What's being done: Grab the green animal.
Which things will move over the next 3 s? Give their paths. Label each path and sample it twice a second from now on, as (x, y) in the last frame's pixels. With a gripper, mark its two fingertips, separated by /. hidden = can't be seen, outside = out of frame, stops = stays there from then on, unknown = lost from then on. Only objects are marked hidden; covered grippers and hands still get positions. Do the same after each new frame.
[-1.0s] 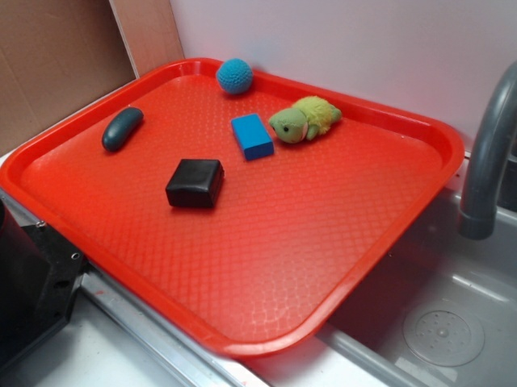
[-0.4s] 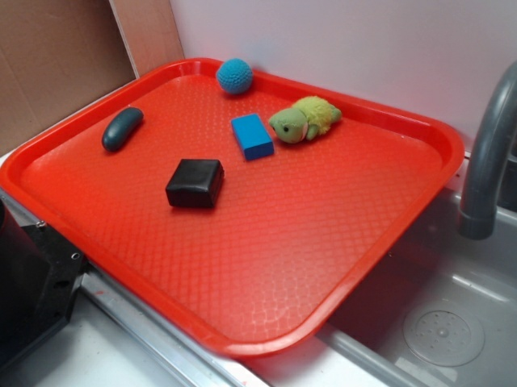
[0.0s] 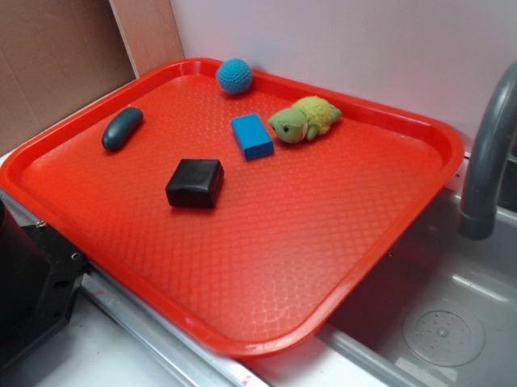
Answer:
green plush turtle: (305, 119) (305, 119) (305, 119) (306, 119) (308, 115) (303, 113) (279, 62)
robot's right gripper: outside (177, 14)/(236, 19) (256, 55)/(316, 64) (274, 93)/(332, 105) (285, 122)/(334, 134) (292, 126)/(327, 134) (262, 80)/(299, 91)

